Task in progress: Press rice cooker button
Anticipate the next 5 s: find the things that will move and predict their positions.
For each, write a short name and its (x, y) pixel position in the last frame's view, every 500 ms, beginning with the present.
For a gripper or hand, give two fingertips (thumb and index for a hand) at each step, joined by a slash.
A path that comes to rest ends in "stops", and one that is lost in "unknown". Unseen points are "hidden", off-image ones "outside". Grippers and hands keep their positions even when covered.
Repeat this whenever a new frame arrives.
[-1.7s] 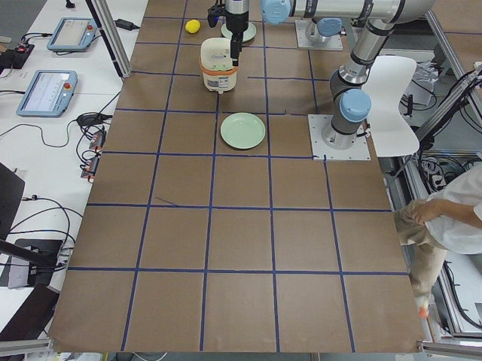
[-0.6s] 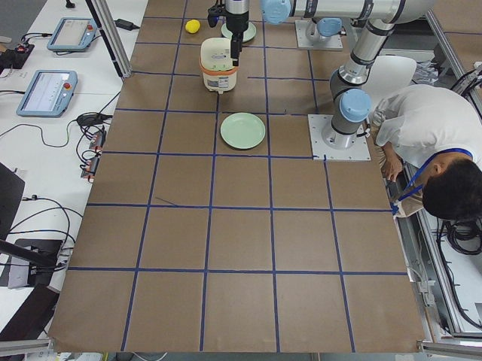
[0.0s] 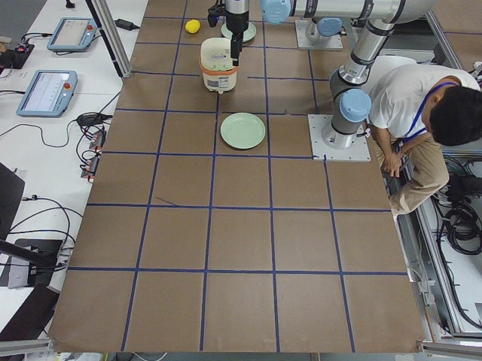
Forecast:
left gripper: outside outside outside outside outside (211, 17)/(211, 16) (208, 26)/(208, 24) (208, 33)/(208, 31) (211, 37)/(211, 35) (213, 41)/(213, 39) (215, 41)/(215, 39)
human hand on the left: (401, 165)/(398, 177) (400, 150)/(397, 159) (398, 135)/(396, 142) (397, 141)/(394, 149) (395, 147)/(391, 156) (393, 152)/(389, 162) (392, 155)/(386, 164) stops
human hand on the right: (394, 158)/(390, 168) (394, 149)/(390, 158) (394, 140)/(389, 147) (392, 144)/(389, 152) (391, 148)/(389, 156) (389, 152)/(388, 161) (387, 155)/(386, 164) stops

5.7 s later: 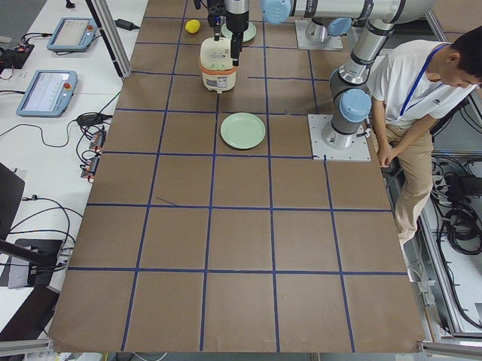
left gripper: (217, 41)/(217, 40) (216, 30)/(216, 28) (215, 22)/(215, 20) outside outside outside outside outside outside outside outside

